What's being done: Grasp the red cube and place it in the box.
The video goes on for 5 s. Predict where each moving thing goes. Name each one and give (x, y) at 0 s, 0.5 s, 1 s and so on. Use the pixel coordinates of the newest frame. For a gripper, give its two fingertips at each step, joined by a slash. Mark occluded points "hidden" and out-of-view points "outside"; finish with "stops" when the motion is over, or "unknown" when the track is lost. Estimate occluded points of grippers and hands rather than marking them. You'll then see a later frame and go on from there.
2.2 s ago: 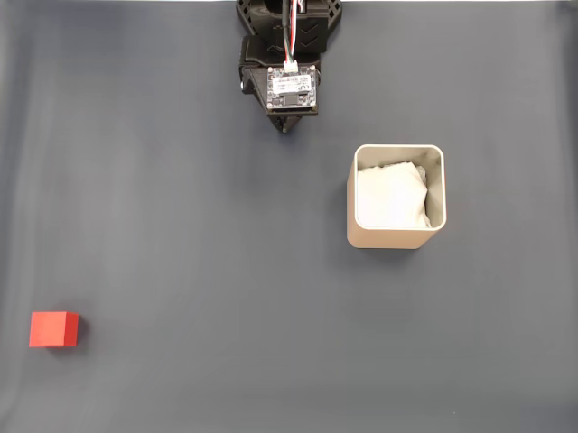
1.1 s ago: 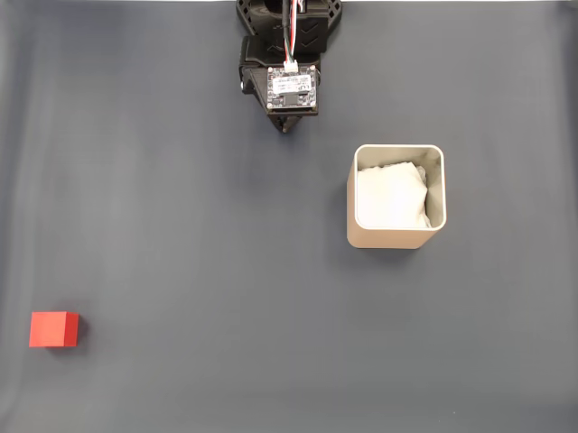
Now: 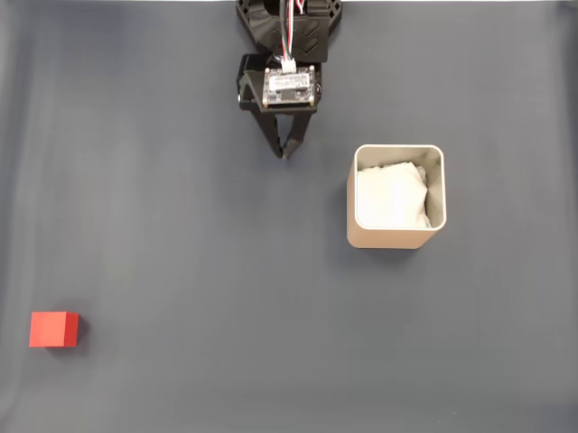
black robot gripper: (280, 157)/(286, 158) (229, 174)/(236, 176) (178, 191)/(186, 195) (107, 211)/(116, 216) (43, 231)/(51, 237) (20, 242)/(36, 255) (15, 257)/(50, 278) (15, 277)/(71, 306) (16, 298)/(92, 334) (16, 309)/(96, 346) (21, 312)/(101, 348)

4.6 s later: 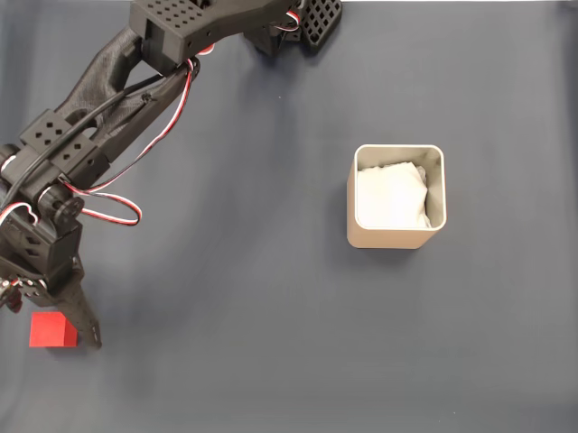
red cube: (54, 329) (54, 329) (45, 332) (38, 333) (45, 322) (82, 265) (165, 228) (260, 193) (328, 177) (372, 164) (386, 160)
black robot gripper: (15, 311)/(97, 347) (23, 312)/(102, 348) (24, 312)/(79, 341) (26, 311)/(62, 336) (33, 300)/(69, 326) (68, 246)/(107, 266) (148, 217)/(191, 224) (236, 183)/(283, 183) (303, 172)/(346, 161) (346, 163)/(387, 145) (360, 160)/(399, 140)

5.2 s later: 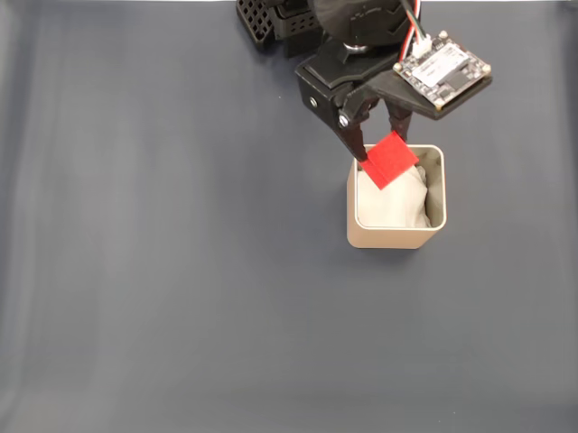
red cube: (389, 160) (393, 169) (400, 169) (397, 186) (391, 207) stops
black robot gripper: (363, 160)/(402, 140) (367, 169)/(406, 149) (373, 169)/(412, 148) (373, 172)/(434, 139) (371, 176)/(459, 128) (373, 179)/(461, 131) (349, 185)/(357, 184) (315, 172)/(322, 172) (281, 160)/(288, 161) (256, 146)/(262, 148) (269, 134)/(275, 136)

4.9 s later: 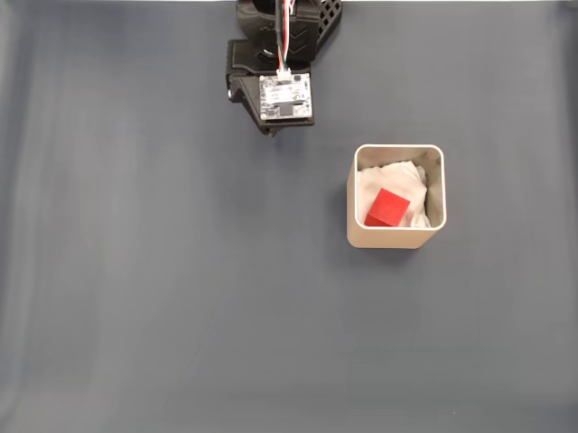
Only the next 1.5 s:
black robot gripper: (266, 133)/(273, 136) (277, 135)/(282, 137) (279, 134)/(283, 135) (280, 132)/(284, 133)

